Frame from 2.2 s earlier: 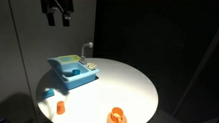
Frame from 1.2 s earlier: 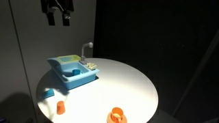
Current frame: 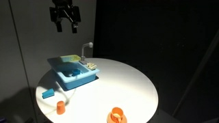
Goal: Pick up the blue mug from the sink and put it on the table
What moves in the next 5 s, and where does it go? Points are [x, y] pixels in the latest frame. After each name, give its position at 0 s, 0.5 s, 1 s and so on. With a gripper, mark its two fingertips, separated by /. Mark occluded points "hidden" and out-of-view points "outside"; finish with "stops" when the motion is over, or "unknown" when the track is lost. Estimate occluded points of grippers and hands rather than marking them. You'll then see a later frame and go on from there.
gripper: [74, 34]/[61, 33] [77, 39]/[65, 38] [76, 45]/[64, 42] [75, 49]/[64, 46] [76, 56]/[66, 52] [77, 63]/[67, 59] [75, 66]/[66, 62] [74, 68]/[64, 64] [74, 67]/[64, 64] [75, 68]/[65, 65] [78, 68]/[68, 65]

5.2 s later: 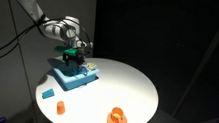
blue mug: [76, 73] [76, 73] [75, 73] [74, 72] [73, 72] [70, 71] [68, 69] [67, 67] [64, 68] [65, 70] [67, 75]
gripper: [78, 69]/[68, 66] [76, 71]/[66, 68] [73, 72]/[67, 70] [71, 71]/[70, 71] [70, 71]/[69, 70] [67, 70]/[66, 70] [65, 68]/[65, 68] [65, 66]/[64, 66] [63, 67]/[62, 67] [63, 70]/[62, 69] [65, 74]/[65, 74]

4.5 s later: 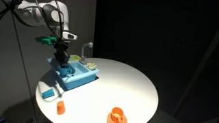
blue mug: [65, 70] [67, 75] [72, 81] [78, 87] [81, 96] [82, 104] [82, 112] [82, 116] stops
gripper: [63, 69]/[62, 69] [65, 74]/[64, 74] [70, 79]/[69, 79] [75, 85]/[75, 84] [78, 94]/[78, 93] [79, 101]/[78, 100] [80, 109]/[80, 108] [80, 112]/[80, 112] [83, 115]/[78, 107] [83, 110]/[76, 99] [73, 101]/[68, 90]

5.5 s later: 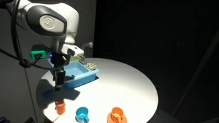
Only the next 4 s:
gripper: [57, 91]/[55, 82] [45, 82]/[41, 75] [39, 77]/[35, 71] [44, 71]/[38, 68] [63, 68]/[56, 64] [68, 69]/[62, 64] [66, 69]/[59, 63] stops

